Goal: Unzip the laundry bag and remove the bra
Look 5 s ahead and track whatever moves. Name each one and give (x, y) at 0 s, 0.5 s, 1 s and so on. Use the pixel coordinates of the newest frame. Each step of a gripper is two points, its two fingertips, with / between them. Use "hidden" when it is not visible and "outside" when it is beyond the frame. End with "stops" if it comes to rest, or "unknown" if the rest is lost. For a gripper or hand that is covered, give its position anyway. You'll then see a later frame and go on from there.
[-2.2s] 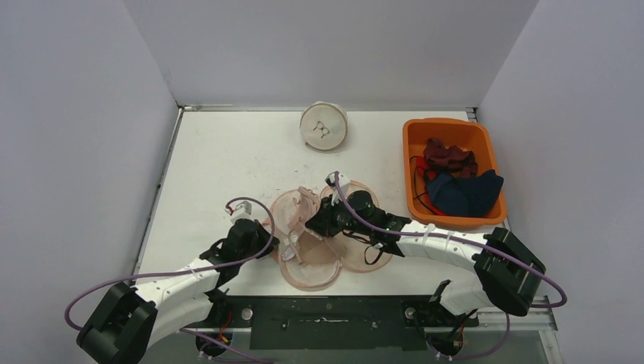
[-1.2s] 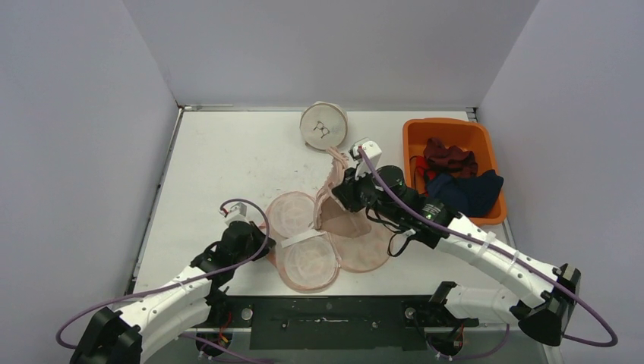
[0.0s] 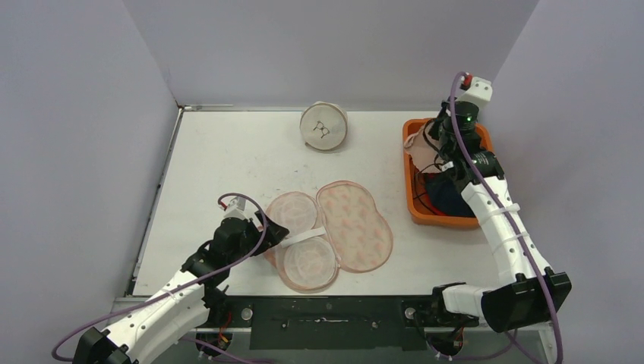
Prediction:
beige bra: (427, 149) (443, 146) (436, 161) (438, 166) (441, 168) (441, 168) (441, 168) (441, 171) (441, 176) stops
robot's right gripper: (440, 118)/(444, 119) (459, 119)/(461, 122) (442, 140)/(445, 142) (437, 153)/(454, 164) (439, 176)/(459, 195) (433, 181)/(452, 200) (435, 187)/(442, 194) (441, 182)/(444, 184) (444, 195)/(452, 201) (444, 159)/(468, 178) (451, 154)/(471, 174)

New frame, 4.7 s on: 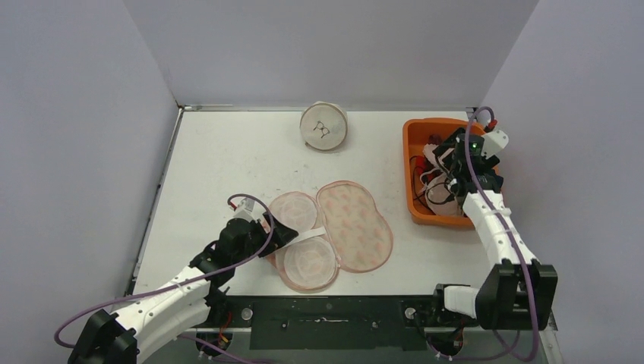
beige bra: (444, 179) (443, 179) (442, 178) (440, 174) (439, 171) (439, 168) (440, 164) (440, 164) (440, 166) (439, 171) (439, 174)
robot's right gripper: (446, 148)/(467, 167) (452, 156)/(472, 175) (452, 154)/(457, 159) (448, 145)/(451, 146) (449, 145)/(467, 156) (443, 139)/(461, 153) (441, 176)/(456, 191) (431, 188)/(441, 196) (432, 193)/(434, 195) (429, 164)/(449, 177) (430, 151)/(433, 153)

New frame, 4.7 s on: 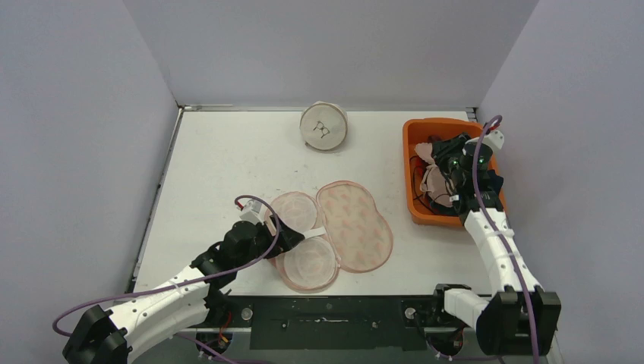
peach patterned laundry bag: (328, 234) (328, 234) (328, 234) (328, 234) (328, 234) (327, 234) (327, 234) (322, 233) (310, 234) (299, 239) (298, 240)
robot's left gripper: (286, 242)/(303, 236) (283, 243)/(300, 237) (276, 238)/(294, 233) (268, 241)/(286, 236) (265, 250)/(284, 243) (267, 252)/(286, 245) (268, 253)/(286, 245) (265, 248)/(283, 240) (254, 244)/(274, 236) (244, 241)/(264, 231) (244, 240)/(262, 228)
robot's right gripper: (435, 144)/(439, 148) (430, 162)/(433, 165) (428, 153)/(440, 164) (385, 147)/(403, 153) (355, 224)/(377, 223) (377, 221)/(395, 224) (383, 223)/(386, 223) (368, 206)/(371, 206) (329, 216)/(331, 215) (295, 236)/(297, 234) (271, 256)/(284, 249)

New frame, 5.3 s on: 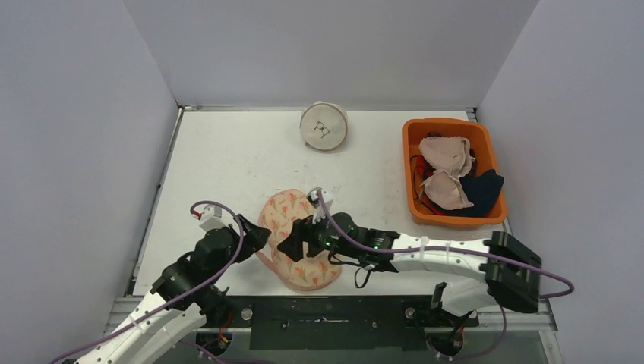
peach patterned laundry bag: (298, 240) (297, 240) (291, 241) (290, 241) (293, 236) (298, 229) (310, 217) stops
robot's left gripper: (250, 241)/(268, 231) (271, 238)/(286, 232) (269, 235)/(277, 230) (266, 234)/(273, 229) (256, 228)/(267, 220) (253, 233)/(265, 224) (268, 241)/(279, 230) (278, 240)/(288, 228) (283, 231)/(293, 220) (267, 228)/(281, 214) (257, 214)/(276, 200)
robot's right gripper: (279, 245)/(297, 235) (323, 252)/(336, 246) (313, 279)/(320, 273) (310, 279)/(320, 271) (303, 294)/(313, 283) (322, 266)/(334, 260) (332, 250)/(349, 243) (317, 250)/(329, 244) (317, 256)/(328, 250) (316, 255)/(336, 244) (339, 250)/(362, 247)

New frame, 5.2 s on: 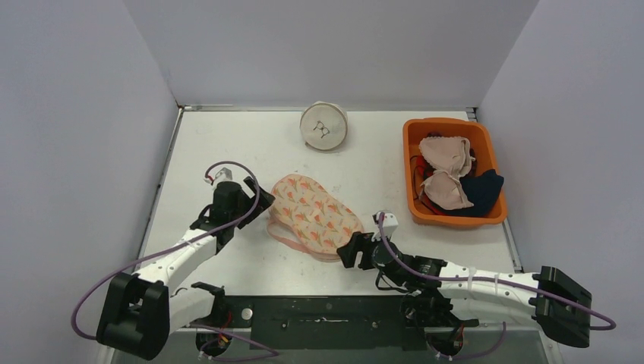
peach patterned laundry bag: (314, 218) (314, 218) (313, 219) (302, 204) (284, 186) (261, 165) (251, 152) (251, 148) stops
robot's left gripper: (254, 212)/(273, 197) (262, 212)/(280, 199) (270, 211)/(277, 206) (270, 203)/(271, 202) (245, 183)/(246, 182) (227, 171)/(228, 170) (217, 160)/(218, 159) (220, 159)/(221, 154) (217, 169)/(219, 148) (239, 183)/(251, 162) (238, 224)/(262, 209)
robot's right gripper: (339, 250)/(360, 247) (339, 250)/(359, 247) (342, 250)/(361, 247) (344, 250)/(363, 247) (347, 252)/(366, 248) (347, 254)/(366, 249) (347, 254)/(367, 247) (348, 254)/(367, 247) (345, 251)/(366, 242) (331, 201)/(358, 193) (347, 153)/(371, 157)

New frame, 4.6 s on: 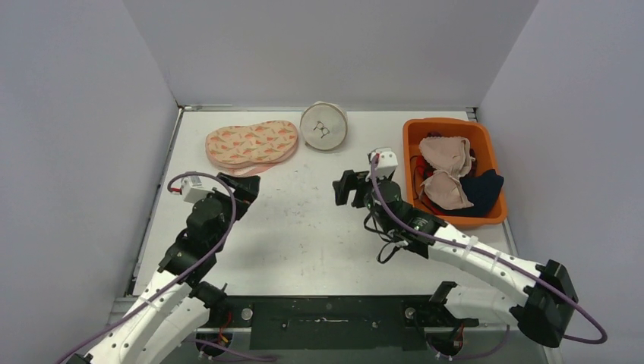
round white mesh laundry bag: (324, 126) (324, 126) (324, 126) (323, 126) (322, 125) (320, 136) (321, 168) (327, 210) (332, 247) stops
robot's left gripper: (241, 195)/(257, 176) (236, 223)/(258, 209) (240, 224)/(262, 212) (246, 223)/(269, 213) (245, 223)/(268, 213) (235, 223)/(258, 211) (241, 219)/(261, 207) (283, 237)/(295, 238) (297, 249)/(310, 250) (296, 251)/(312, 253) (306, 251)/(313, 254)
robot's right gripper: (335, 183)/(363, 179) (347, 146)/(370, 151) (343, 133)/(364, 137) (335, 132)/(351, 135) (337, 131)/(340, 131) (327, 123)/(329, 123) (343, 181)/(346, 180) (350, 240)/(352, 240) (350, 245)/(352, 245) stops

